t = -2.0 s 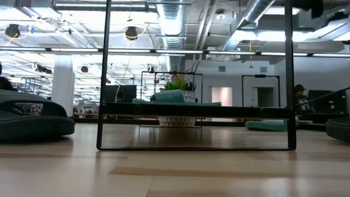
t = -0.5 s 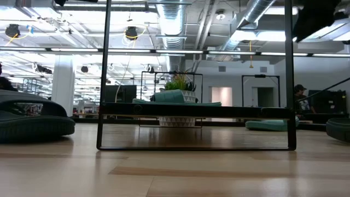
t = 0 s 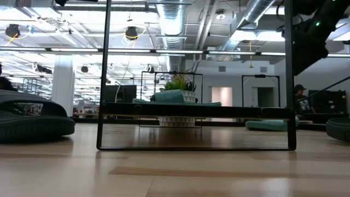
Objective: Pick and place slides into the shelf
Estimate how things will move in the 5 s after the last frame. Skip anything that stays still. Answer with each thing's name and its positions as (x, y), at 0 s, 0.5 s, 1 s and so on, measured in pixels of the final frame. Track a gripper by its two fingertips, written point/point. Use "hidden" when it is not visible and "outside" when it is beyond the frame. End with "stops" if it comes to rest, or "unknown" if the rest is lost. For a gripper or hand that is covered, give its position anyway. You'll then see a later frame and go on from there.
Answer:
green slide sandal: (272, 123) (272, 123) (272, 123) (272, 123) (272, 123) (273, 123) (279, 102) (273, 86) (264, 68) (257, 44) (236, 33)
robot's left gripper: (99, 1)/outside (99, 1)/outside (99, 0)/outside (99, 1)/outside (99, 1)/outside (97, 4)/outside (97, 4)/outside (97, 5)/outside (97, 5)/outside (94, 10)/(97, 2) (95, 9)/(97, 2)
robot's right gripper: (287, 74)/(293, 76) (285, 92)/(292, 94) (279, 103)/(285, 105) (280, 108)/(285, 111) (278, 116)/(282, 118) (279, 115)/(279, 115) (275, 97)/(275, 97) (262, 76)/(263, 76) (264, 53)/(264, 53) (252, 19)/(252, 19) (219, 14)/(219, 14)

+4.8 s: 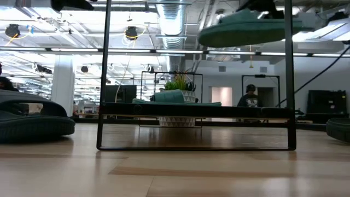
green slide sandal: (253, 30) (212, 37) (190, 53) (178, 66) (177, 74) (179, 79) (178, 89) (171, 96) stops
robot's right gripper: (236, 14)/(236, 14) (200, 15)/(200, 15) (182, 31)/(182, 31) (170, 45)/(170, 45) (172, 54)/(172, 54) (174, 59)/(174, 59) (175, 70)/(175, 70) (166, 87)/(166, 87) (169, 91)/(169, 91) (165, 85)/(171, 94) (167, 74)/(176, 93)

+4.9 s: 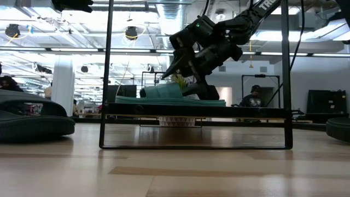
robot's left gripper: (93, 12)/(93, 6) (93, 12)/(92, 6) (86, 5)/outside outside (103, 9)/outside (91, 19)/(91, 19) (77, 55)/(77, 55) (94, 85)/(94, 85) (108, 92)/(108, 92) (114, 103)/(114, 103) (118, 105)/(118, 105)
robot's right gripper: (165, 76)/(175, 95) (180, 65)/(189, 84) outside/(213, 1) outside outside outside outside stops

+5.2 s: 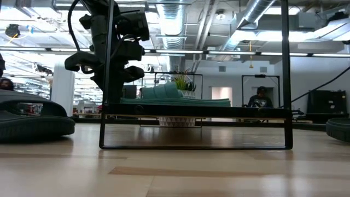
robot's left gripper: (118, 105)/(118, 105) (130, 96)/(130, 96) (123, 97)/(123, 97) (124, 64)/(124, 64) (97, 2)/(97, 2) outside (26, 18)/(23, 9) (15, 26)/(14, 4) (4, 59)/(7, 37) (14, 87)/(19, 67) (19, 93)/(24, 72)
robot's right gripper: outside outside outside outside (272, 11)/(275, 24) (278, 39)/(284, 50) (280, 37)/(286, 50) (281, 40)/(287, 52) (286, 43)/(292, 56) stops

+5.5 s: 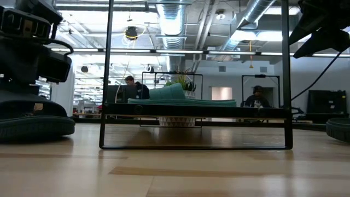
black slide sandal: (26, 118) (29, 114) (43, 104) (55, 58) (87, 24) (156, 16) (195, 18) (195, 35) (202, 53) (209, 70) (206, 81)
robot's left gripper: (27, 101)/(31, 81) (29, 91)/(29, 90) (61, 79)/(61, 79) (52, 34)/(52, 34) (102, 3)/(102, 3) outside outside (210, 18)/(210, 18) (221, 32)/(221, 32) (231, 50)/(231, 50) (223, 61)/(223, 61)
robot's right gripper: (288, 45)/(294, 57) (288, 45)/(294, 57) (292, 49)/(298, 60) (294, 50)/(299, 60) (292, 49)/(299, 60) (307, 59)/(308, 66) (319, 63)/(316, 68) (325, 61)/(320, 66) (326, 60)/(321, 66) (330, 61)/(324, 67) (336, 60)/(329, 67)

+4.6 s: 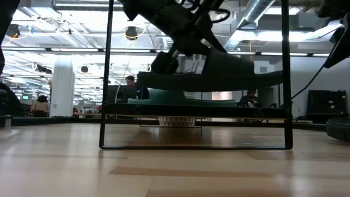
black slide sandal: (211, 75) (204, 83) (195, 90) (191, 93) stops
robot's left gripper: (228, 55)/(228, 55) (222, 63)/(222, 63) (211, 75)/(211, 74) (207, 79)/(208, 78) (200, 86)/(210, 77) (193, 91)/(211, 76) (172, 80)/(190, 66) (138, 46)/(149, 33) (150, 23)/(150, 23) outside outside
robot's right gripper: (333, 60)/(326, 67) (336, 60)/(329, 66) (335, 60)/(328, 66) (336, 60)/(329, 67) (336, 61)/(329, 67) (336, 61)/(329, 67) (335, 61)/(328, 67) (336, 61)/(328, 67) (335, 62)/(328, 67) (330, 61)/(326, 67) (299, 55)/(305, 65)

